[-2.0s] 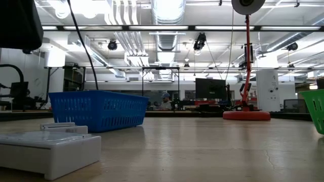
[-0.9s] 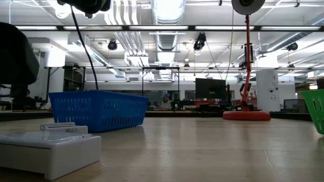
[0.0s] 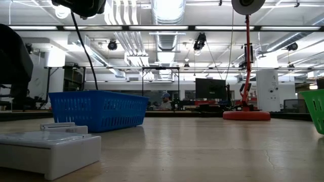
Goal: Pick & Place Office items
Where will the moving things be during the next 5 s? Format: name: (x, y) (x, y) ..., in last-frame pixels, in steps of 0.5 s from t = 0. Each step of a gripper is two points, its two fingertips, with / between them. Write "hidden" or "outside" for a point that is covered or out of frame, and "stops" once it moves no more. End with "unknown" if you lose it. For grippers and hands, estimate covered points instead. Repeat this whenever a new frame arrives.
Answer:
two-prong plug adapter: hidden hidden hidden hidden (61, 23) hidden (280, 7) (282, 6) hidden hidden hidden
robot's left gripper: outside outside outside outside (125, 23)/(116, 3) outside (283, 2)/outside outside outside outside outside

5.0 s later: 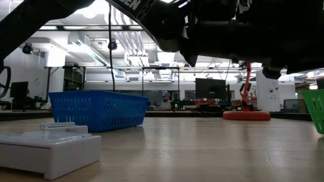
robot's left gripper: outside outside outside outside (234, 68)/(236, 70) (150, 51)/(149, 49) (114, 56)/(109, 54) (110, 62)/(107, 61) (111, 59)/(109, 58) (112, 57)/(110, 57) (111, 57)/(113, 58)
robot's right gripper: outside outside outside outside outside outside outside (238, 8)/(225, 14) (237, 32)/(227, 37) (225, 43)/(220, 42) (220, 51)/(216, 51)

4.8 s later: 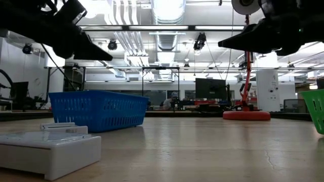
robot's left gripper: (112, 57)/(112, 58) (115, 53)/(115, 52) (111, 49)/(109, 46) (112, 46)/(109, 44) (111, 47)/(108, 45) (106, 60)/(96, 57) (84, 48)/(55, 40) (77, 84)/(33, 83) (79, 89)/(30, 92) (83, 95)/(33, 99) (70, 83)/(1, 83)
robot's right gripper: (221, 46)/(218, 46) (220, 56)/(215, 57) (222, 53)/(216, 56) (220, 50)/(215, 53) (221, 50)/(214, 55) (218, 47)/(212, 52) (220, 53)/(214, 58) (223, 55)/(216, 60) (227, 59)/(219, 64) (231, 58)/(221, 63) (233, 62)/(223, 67)

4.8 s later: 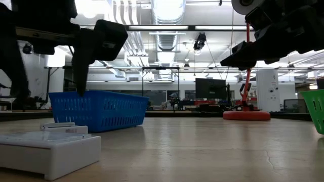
small white plastic box: (64, 132) (64, 132) (64, 132) (64, 132) (64, 132) (62, 132) (51, 132) (30, 133) (38, 122) (56, 86) (88, 51)
large white box with clear lid: (47, 153) (47, 153) (47, 153) (47, 153) (47, 153) (47, 153) (44, 154) (39, 155) stops
robot's left gripper: (81, 93)/(27, 96) (86, 85)/(18, 82) (92, 79)/(14, 77) (106, 91)/(41, 88) (90, 135)/(20, 149) (84, 138)/(22, 150) (68, 141)/(36, 147) (53, 141)/(14, 148) (50, 130)/(13, 137) (70, 86)/(41, 89) (98, 48)/(85, 48)
robot's right gripper: (231, 59)/(222, 64) (232, 61)/(223, 66) (229, 58)/(219, 63) (230, 56)/(220, 61) (232, 58)/(222, 63) (233, 58)/(223, 64) (234, 58)/(223, 64) (234, 58)/(223, 64) (234, 58)/(223, 64) (234, 58)/(223, 63) (227, 45)/(217, 50)

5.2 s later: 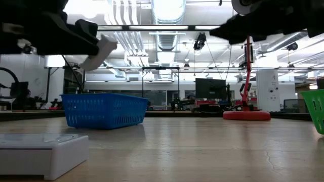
small white plastic box: (99, 53) (117, 66) (114, 85) (108, 95) (103, 102) (101, 107) (99, 110) (98, 112) stops
robot's left gripper: (106, 50)/(97, 50) (124, 62)/(120, 64) (120, 83)/(116, 84) (111, 95)/(105, 96) (106, 100)/(100, 100) (104, 108)/(97, 109) (105, 109)/(96, 109) (113, 99)/(104, 98) (114, 86)/(101, 81) (100, 52)/(73, 40) (102, 43)/(73, 23)
robot's right gripper: (219, 30)/(211, 34) (219, 24)/(213, 26) (223, 26)/(217, 29) stops

